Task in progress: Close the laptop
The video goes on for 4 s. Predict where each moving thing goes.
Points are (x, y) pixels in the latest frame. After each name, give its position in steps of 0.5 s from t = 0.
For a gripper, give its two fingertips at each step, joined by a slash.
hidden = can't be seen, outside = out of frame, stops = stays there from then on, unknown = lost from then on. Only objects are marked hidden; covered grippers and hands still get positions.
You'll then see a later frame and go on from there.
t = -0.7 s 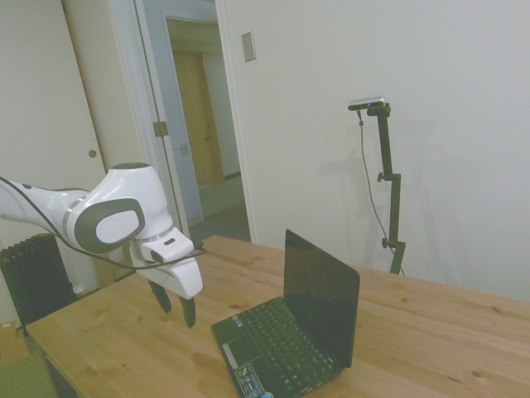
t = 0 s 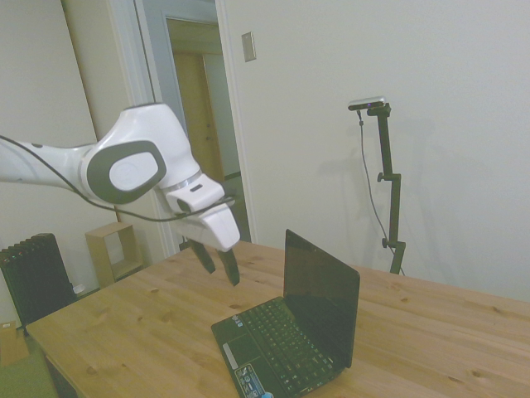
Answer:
gripper: (231, 283)/(210, 272) (299, 234)/(275, 224) (359, 240)/(332, 228) (365, 266)/(339, 250) (361, 268)/(337, 251) (356, 266)/(339, 254) (349, 261)/(343, 257) (325, 258)/(324, 257) (278, 261)/(278, 261)

